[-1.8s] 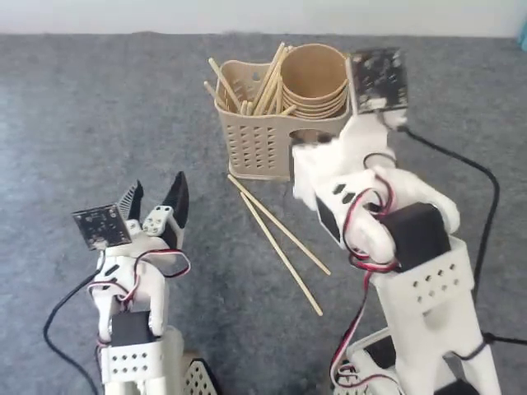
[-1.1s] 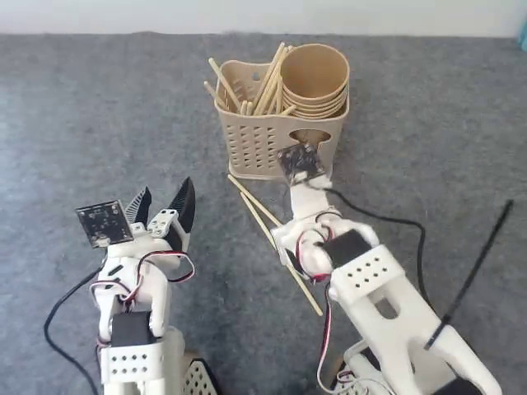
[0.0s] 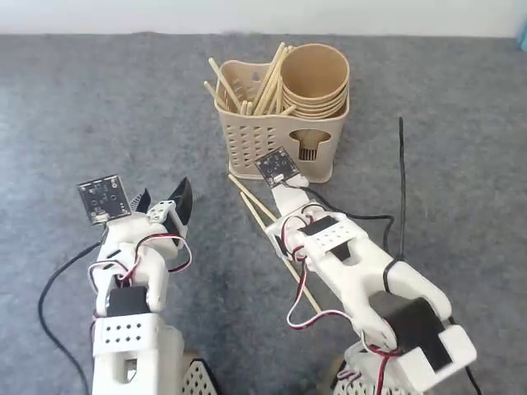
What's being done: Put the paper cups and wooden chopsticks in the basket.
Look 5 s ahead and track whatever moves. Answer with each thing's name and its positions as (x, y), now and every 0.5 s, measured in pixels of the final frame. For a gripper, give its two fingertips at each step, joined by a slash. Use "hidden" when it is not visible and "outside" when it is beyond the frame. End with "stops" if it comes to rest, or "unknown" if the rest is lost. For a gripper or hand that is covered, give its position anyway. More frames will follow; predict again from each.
wooden chopstick: (279, 225) (262, 176) (244, 127) (249, 67) (260, 43) (239, 83) (228, 84) stops
wooden chopstick: (281, 253) (281, 253) (281, 253) (281, 253) (281, 253) (281, 253) (281, 253) (281, 253) (281, 253) (281, 253) (267, 262)
left gripper: (147, 188)/(186, 178) (147, 188)/(186, 178) (147, 188)/(186, 178) (146, 188)/(186, 177) (145, 184)/(185, 174) (154, 185)/(194, 177) (191, 188)/(232, 186) (208, 194)/(247, 191) (221, 207)/(253, 206) (239, 214)/(261, 214) (251, 220)/(260, 221)
right gripper: (280, 235)/(295, 225) (263, 190)/(276, 183) (246, 146)/(256, 140) (246, 78)/(256, 73) (258, 22)/(270, 18) (267, 43)/(285, 34) (306, 115)/(311, 109) (322, 187)/(327, 183) (318, 222)/(323, 217) stops

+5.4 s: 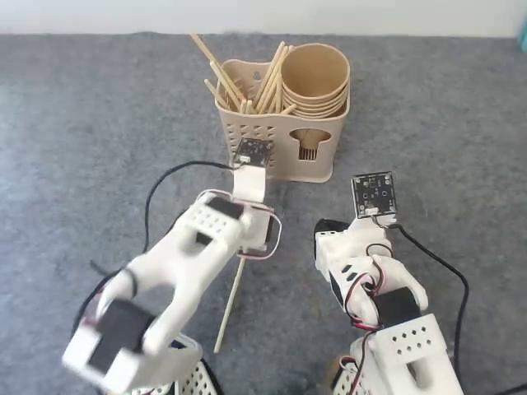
wooden chopstick: (237, 279) (234, 247) (189, 146) (198, 64) hidden (252, 105) stops
left gripper: (249, 229)/(255, 230) (245, 197)/(253, 197) (171, 117)/(181, 114) (170, 33)/(179, 33) (204, 0)/(213, 0) (215, 0)/(241, 0) (176, 15)/(203, 15) (133, 92)/(140, 92) (132, 165)/(138, 165) (148, 216)/(154, 215) (158, 248)/(164, 246)
right gripper: (317, 223)/(322, 219) (317, 226)/(322, 222) (317, 229)/(322, 225) (317, 229)/(322, 225) (317, 229)/(322, 225) (321, 228)/(326, 224) (345, 227)/(350, 223) (378, 239)/(384, 236) (371, 258)/(376, 255) (366, 267)/(372, 264) (364, 273)/(370, 270)

